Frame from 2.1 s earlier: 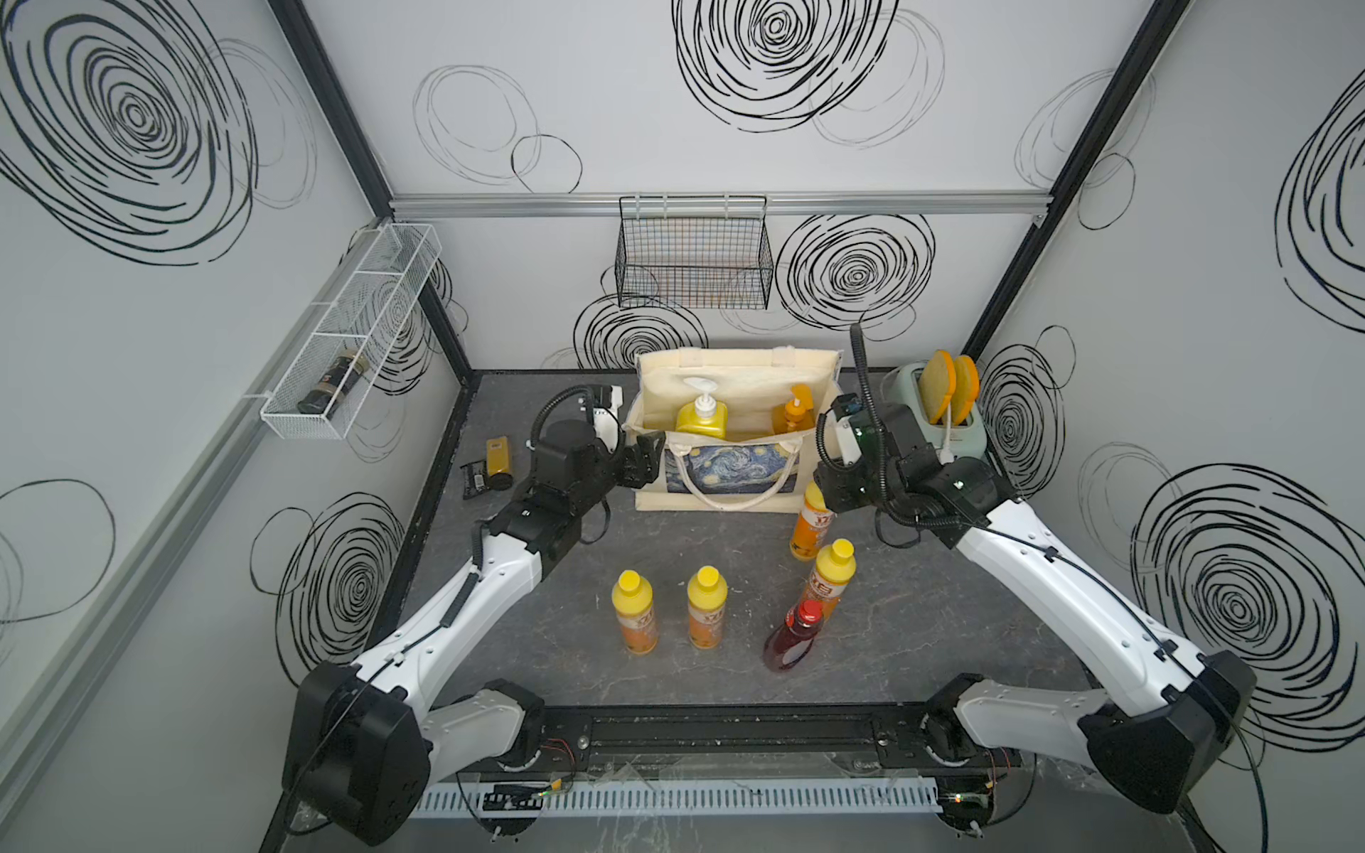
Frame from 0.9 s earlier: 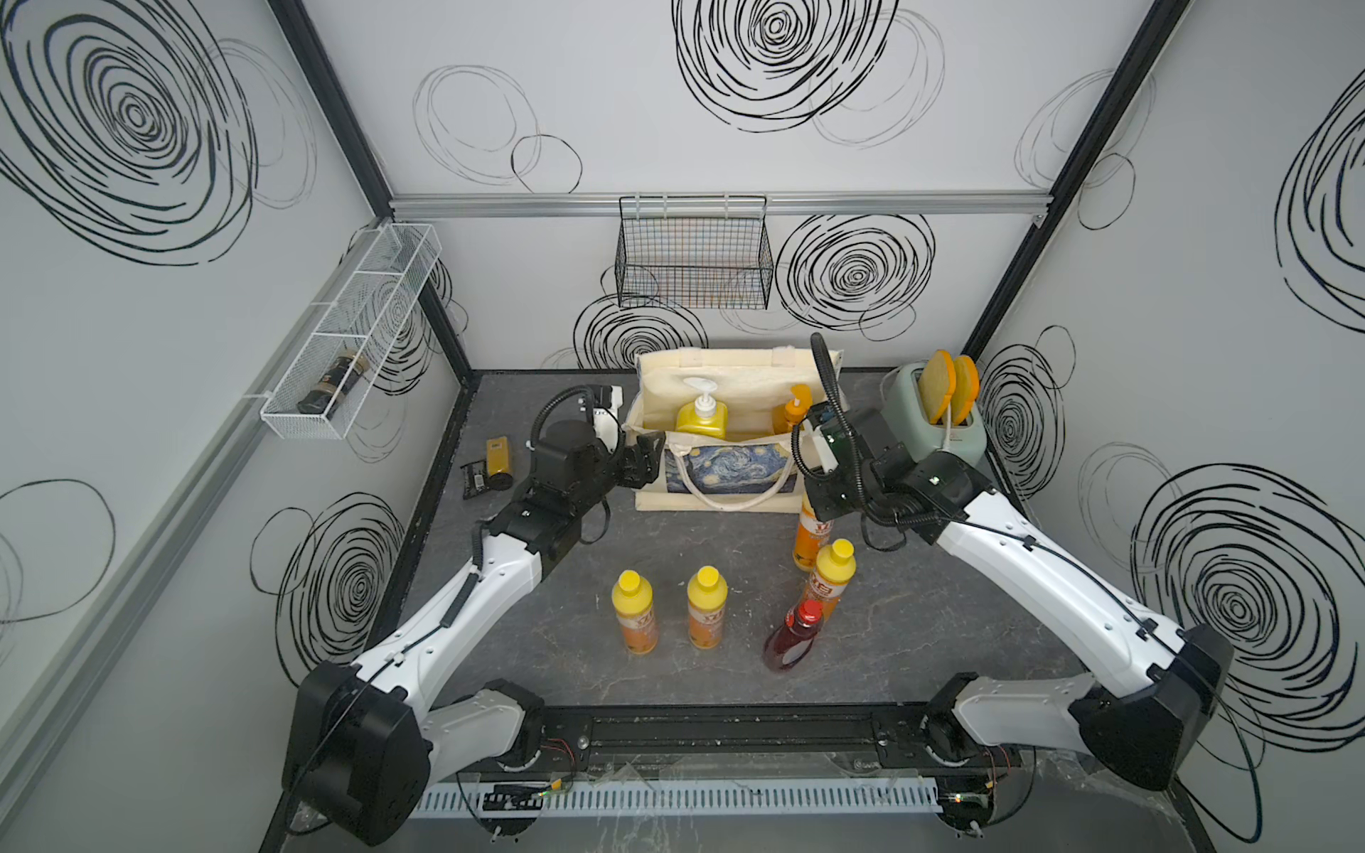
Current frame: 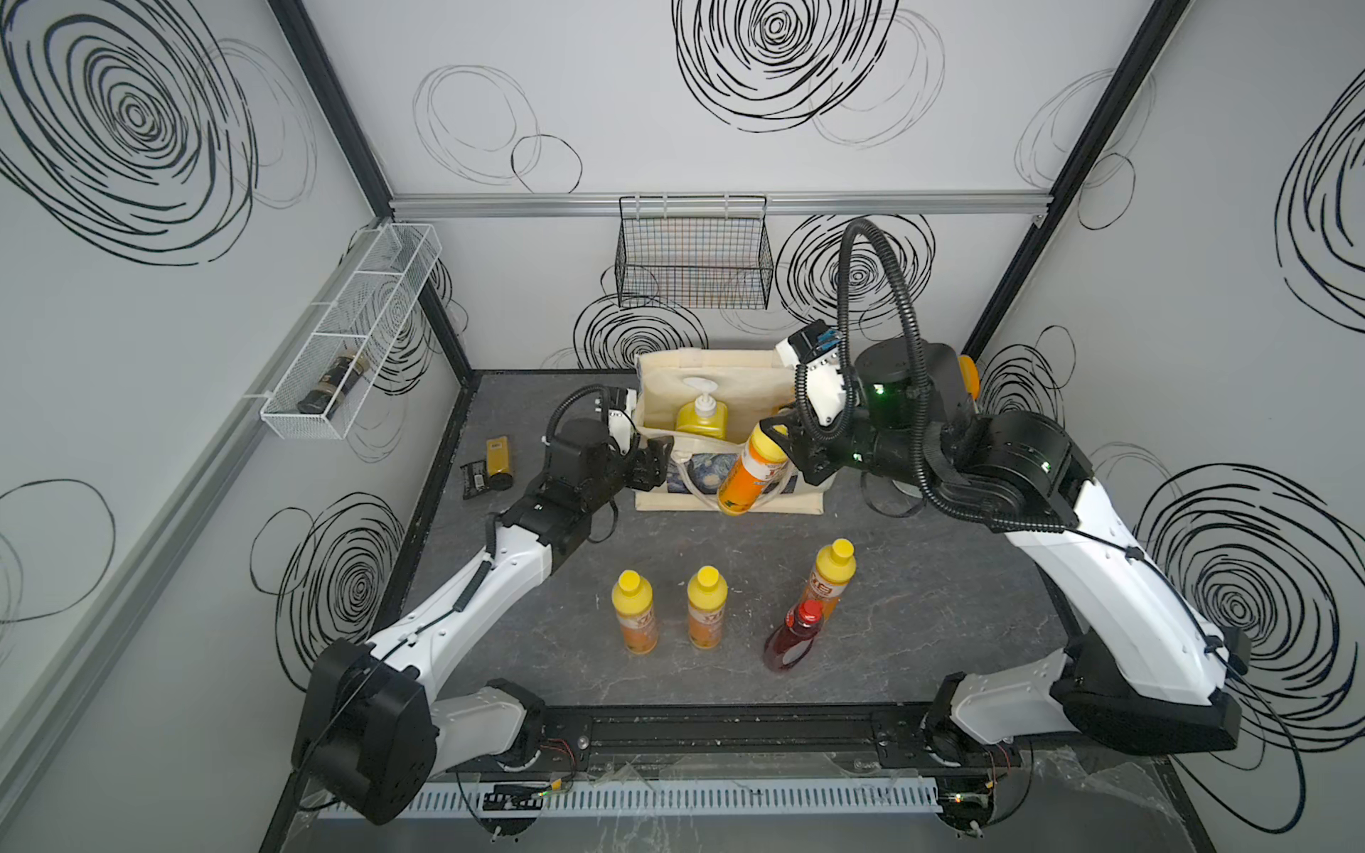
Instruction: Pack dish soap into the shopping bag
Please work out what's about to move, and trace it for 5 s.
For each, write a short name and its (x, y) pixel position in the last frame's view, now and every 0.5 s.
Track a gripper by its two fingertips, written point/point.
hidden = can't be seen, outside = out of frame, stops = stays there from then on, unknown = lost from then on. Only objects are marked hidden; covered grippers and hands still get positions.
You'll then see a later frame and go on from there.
orange dish soap bottle with yellow cap: (751, 471) (761, 409) (758, 394) (751, 409) (740, 429) stops
right gripper: (776, 448)/(764, 424) (781, 384)/(770, 358) (772, 375)/(760, 353) (759, 390)/(749, 369) (747, 407)/(734, 384) (747, 416)/(732, 397) (744, 420)/(725, 392) (751, 407)/(729, 371) (806, 469)/(783, 433) (847, 533)/(823, 499) (842, 563)/(818, 529)

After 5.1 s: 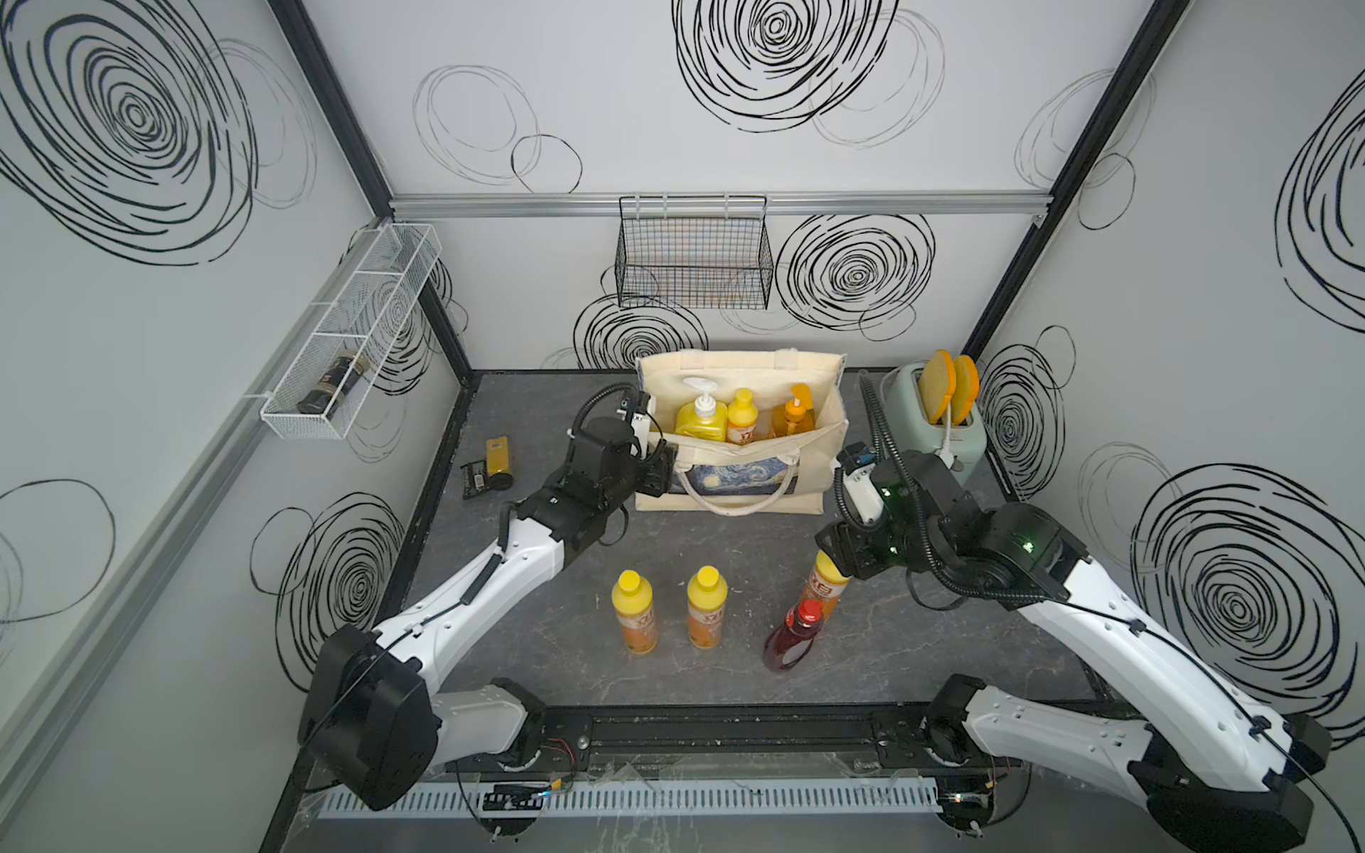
orange dish soap bottle with yellow cap: (827, 580) (827, 580) (827, 579) (826, 578) (827, 558) (812, 519) (789, 474) (767, 430) (781, 394) (780, 379) (768, 376)
right gripper: (840, 572)/(817, 537) (839, 580)/(816, 550) (840, 578)/(819, 552) (840, 570)/(824, 548) (845, 546)/(828, 523) (834, 506)/(817, 483) (814, 463)/(798, 439) (794, 420)/(779, 396) (800, 376)/(787, 353) (796, 362)/(784, 341) (779, 356)/(766, 337)

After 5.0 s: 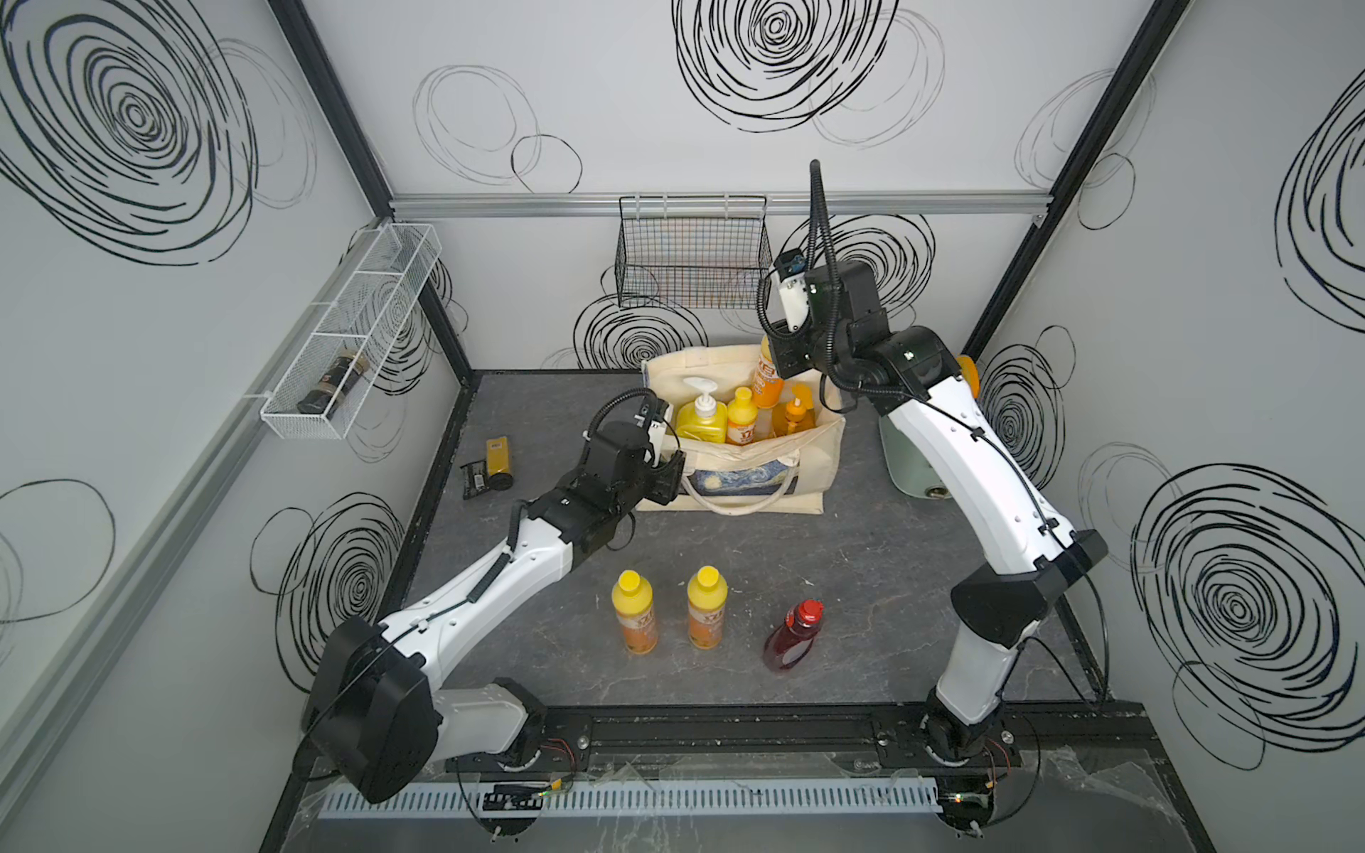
orange dish soap bottle with yellow cap: (768, 375) (769, 379) (771, 381) (773, 377) (768, 406) (760, 419) (754, 427) (748, 431) (741, 439) stops
right gripper: (778, 356)/(766, 337) (780, 360)/(767, 339) (782, 361)/(769, 340) (790, 356)/(777, 335) (781, 381)/(768, 360) (770, 398)/(756, 377) (763, 409)/(748, 388) (758, 414)/(743, 395) (750, 426)/(735, 407) stops

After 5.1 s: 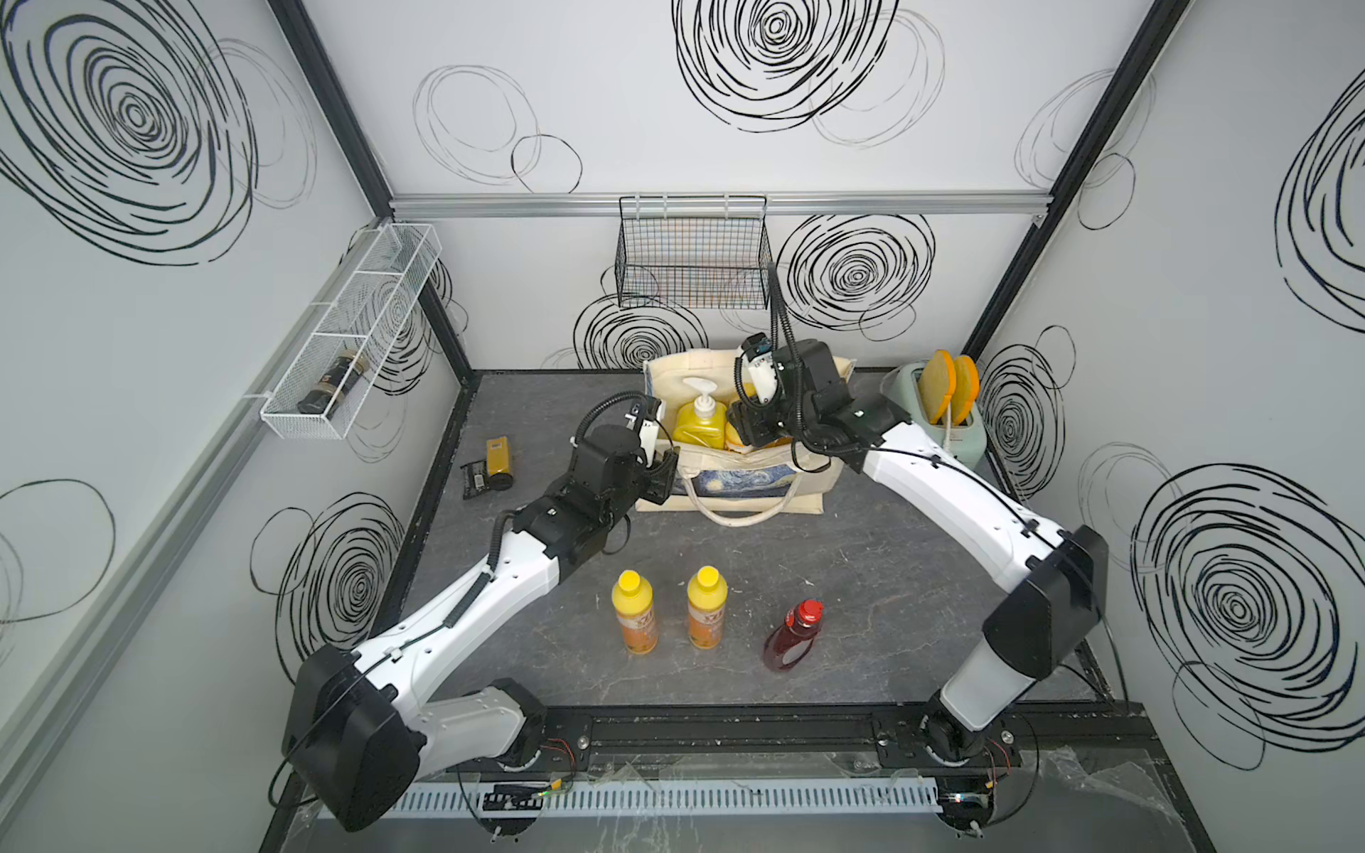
left gripper: (678, 450)/(676, 458) (676, 449)/(674, 457) (672, 446)/(670, 454) (672, 446)/(670, 454) (672, 446)/(670, 454) (672, 446)/(670, 454) (673, 442)/(671, 454) (671, 434)/(670, 453) (650, 426)/(655, 442) (632, 408)/(641, 435) (639, 409)/(646, 436)
right gripper: (749, 437)/(729, 405) (829, 417)/(812, 377) (812, 435)/(797, 402) (789, 430)/(779, 399) (789, 425)/(781, 398) (795, 411)/(787, 392) stops

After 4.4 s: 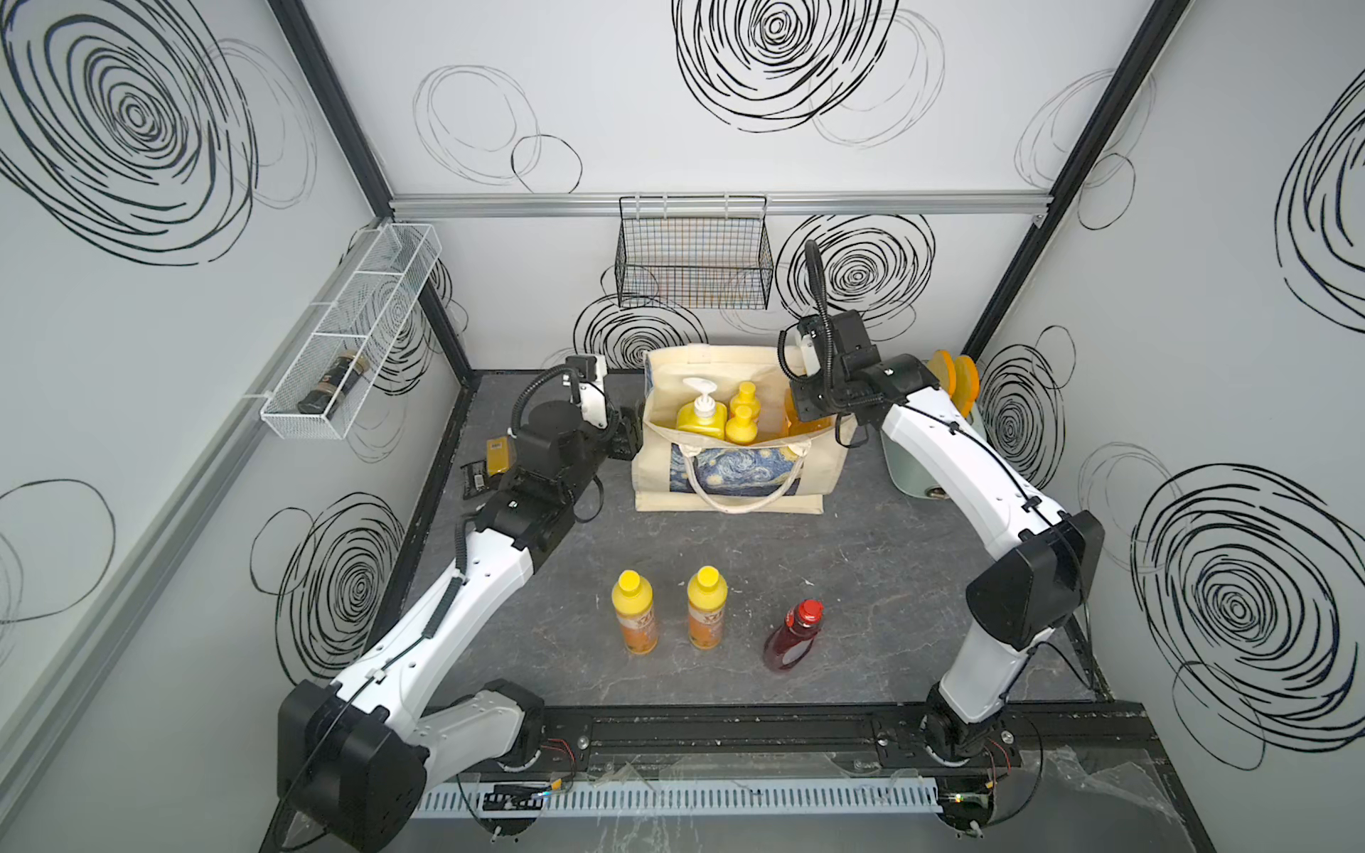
orange pump bottle: (806, 418) (803, 420) (799, 422) (794, 422) (789, 421) (784, 420) (778, 420) (804, 418) stops
left gripper: (631, 407)/(640, 435) (638, 409)/(645, 436) (646, 411)/(650, 437) (650, 411)/(653, 436) (652, 409)/(653, 435) (654, 408)/(653, 433) (655, 412)/(653, 424) (659, 412)/(655, 424) (680, 426)/(678, 439) (693, 439)/(689, 452) (695, 443)/(690, 455)
right gripper: (804, 403)/(793, 384) (802, 410)/(793, 387) (800, 417)/(792, 391) (809, 421)/(801, 393) (825, 421)/(818, 395) (841, 422)/(835, 396) (840, 418)/(836, 403) (838, 414)/(834, 399) (836, 450)/(830, 435) (817, 452)/(808, 437) (774, 543)/(756, 516)

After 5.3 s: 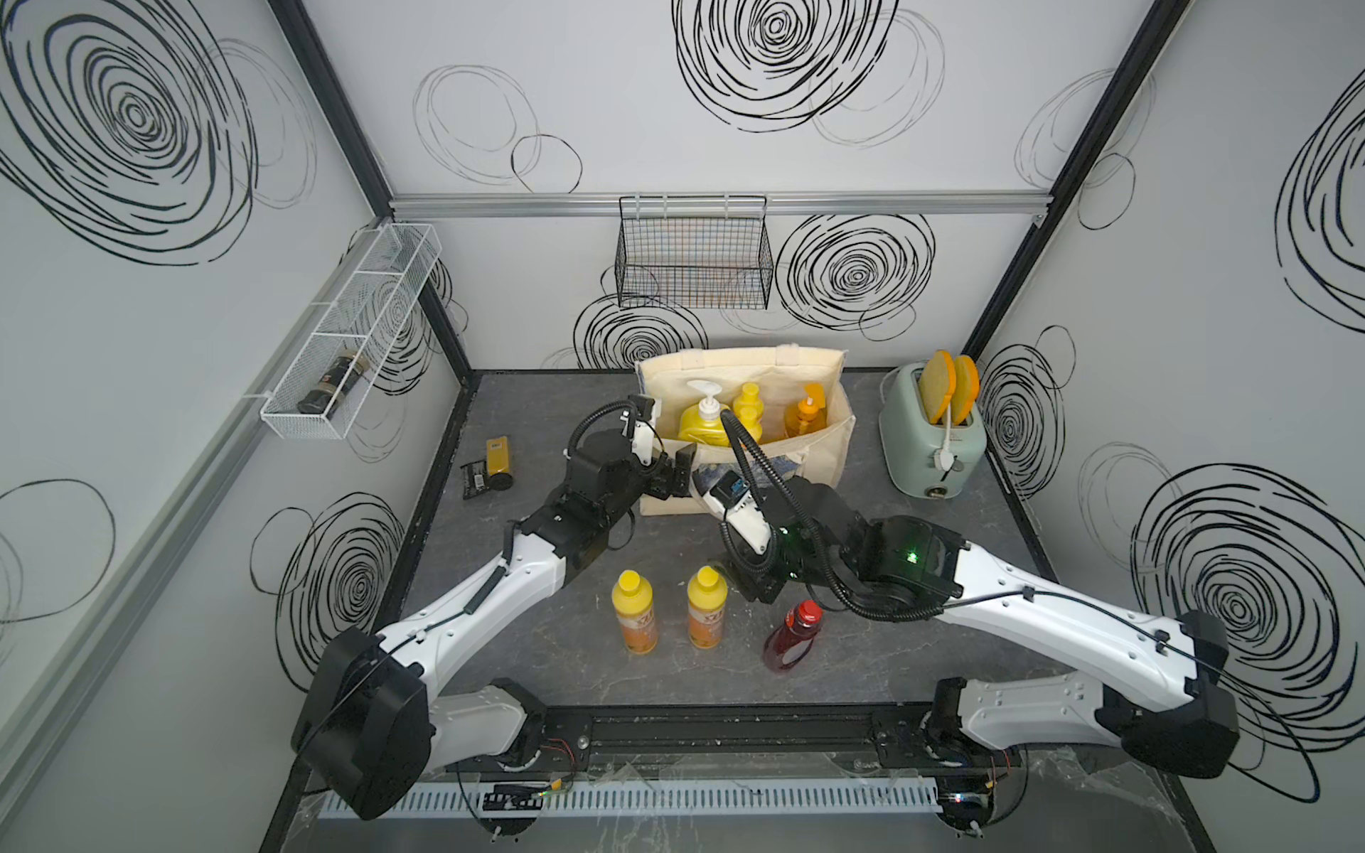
right gripper: (749, 597)/(725, 563) (740, 607)/(705, 574) (738, 601)/(703, 569) (742, 596)/(709, 565) (742, 596)/(710, 566) (730, 607)/(695, 576) stops

